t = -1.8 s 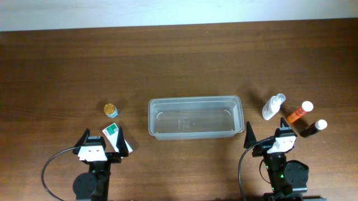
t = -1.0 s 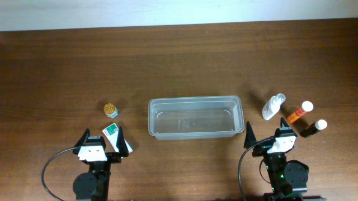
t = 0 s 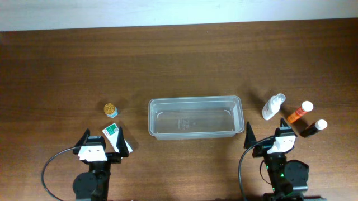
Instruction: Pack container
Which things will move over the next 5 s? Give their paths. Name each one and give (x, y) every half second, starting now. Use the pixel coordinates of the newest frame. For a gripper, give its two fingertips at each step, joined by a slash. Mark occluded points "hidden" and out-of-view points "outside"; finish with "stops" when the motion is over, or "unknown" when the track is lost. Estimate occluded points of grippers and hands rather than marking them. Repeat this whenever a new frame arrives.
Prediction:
clear plastic container: (196, 117) (196, 117) (196, 117) (195, 117) (187, 118) stops
white bottle with clear cap: (273, 107) hidden hidden hidden hidden hidden hidden (273, 107) (273, 107) (273, 107) (255, 102)
robot's left gripper: (89, 129)/(119, 127) (87, 132)/(118, 130) (93, 134)/(122, 130) stops
robot's right gripper: (249, 124)/(277, 121) (250, 122)/(278, 121) (252, 119)/(260, 119) (243, 120)/(249, 121) (234, 118)/(239, 118) (243, 98)/(259, 98) (272, 88)/(295, 93) (268, 98)/(287, 102) (271, 103)/(279, 104) (274, 103)/(277, 103) (273, 96)/(276, 96)

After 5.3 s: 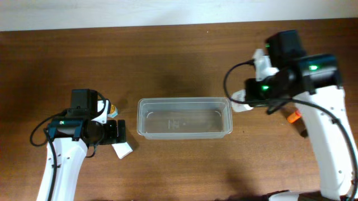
white bottle with clear cap: (244, 100) (225, 111) (222, 111) (219, 111) stops
robot's right gripper: (245, 99)/(249, 99) (224, 108)/(228, 108) (219, 107)/(227, 107) (226, 93)/(242, 94) (309, 80)/(332, 94) (296, 101)/(314, 111) (296, 107)/(306, 112) (299, 109)/(302, 110) (281, 100)/(285, 101) (231, 114)/(235, 113) (224, 124)/(227, 124)

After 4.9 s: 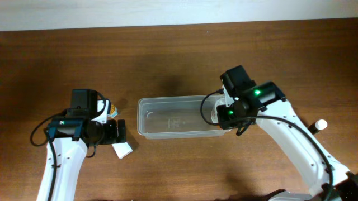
dark bottle with white cap: (313, 128) (313, 128) (313, 128) (313, 128) (313, 128) (311, 128) (301, 125) (259, 105) (221, 104) (207, 109) (204, 114)
robot's right gripper: (224, 123)/(228, 122) (219, 126)/(230, 125) (251, 83)/(274, 85) (318, 100)/(340, 118) (307, 118)/(322, 132) (311, 122)/(316, 127) (309, 124)/(312, 126) (274, 98)/(278, 98) (211, 103)/(214, 102) (206, 105)/(209, 104) (203, 103)/(211, 102)

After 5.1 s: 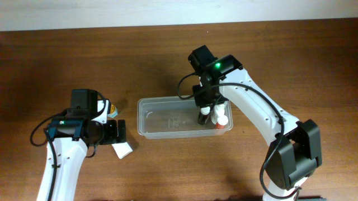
white and green packet: (117, 141) (117, 141) (117, 141) (116, 142) hidden hidden (171, 115) (174, 119) stops
robot's left gripper: (95, 134)/(124, 131) (95, 133)/(124, 129) (97, 137)/(123, 125) (107, 144)/(125, 135) (111, 145)/(120, 140) (128, 91)/(138, 92) (166, 105)/(175, 113) (148, 100)/(170, 116) (88, 98)/(116, 93) (100, 112)/(122, 107) (107, 113)/(116, 111)
robot's right gripper: (203, 104)/(211, 102) (200, 90)/(218, 86) (265, 77)/(295, 80) (266, 83)/(294, 87) stops

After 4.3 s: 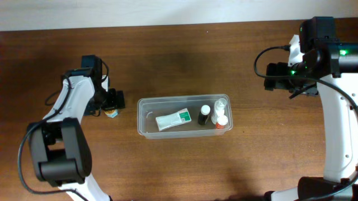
white and green packet: (173, 119) (173, 119) (173, 119) (173, 119) (179, 119) (182, 119) stops
small jar with gold lid: (111, 111) hidden hidden hidden hidden (159, 128) stops
robot's left gripper: (97, 110)/(122, 104) (106, 112)/(116, 109) (109, 101)/(119, 99) (145, 101)/(156, 104) (144, 115)/(159, 117) (124, 89)/(154, 93) (74, 88)/(105, 80) (71, 123)/(105, 117) (78, 155)/(111, 148) (79, 158)/(112, 152) (79, 158)/(112, 152)
robot's right gripper: (266, 84)/(293, 88) (266, 84)/(293, 88) (266, 84)/(293, 88) (266, 84)/(293, 87) (266, 84)/(293, 87) (265, 81)/(293, 85) (260, 72)/(289, 74) (274, 100)/(310, 102) (260, 145)/(290, 147) (261, 131)/(292, 132) (258, 120)/(288, 118)

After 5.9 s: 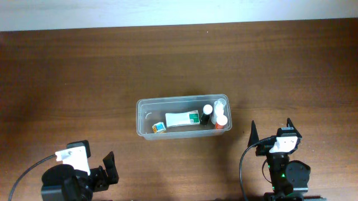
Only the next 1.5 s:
robot's left gripper: (79, 158)/(112, 152) (78, 142)/(112, 138) (92, 127)/(122, 126) (93, 127)/(123, 127)

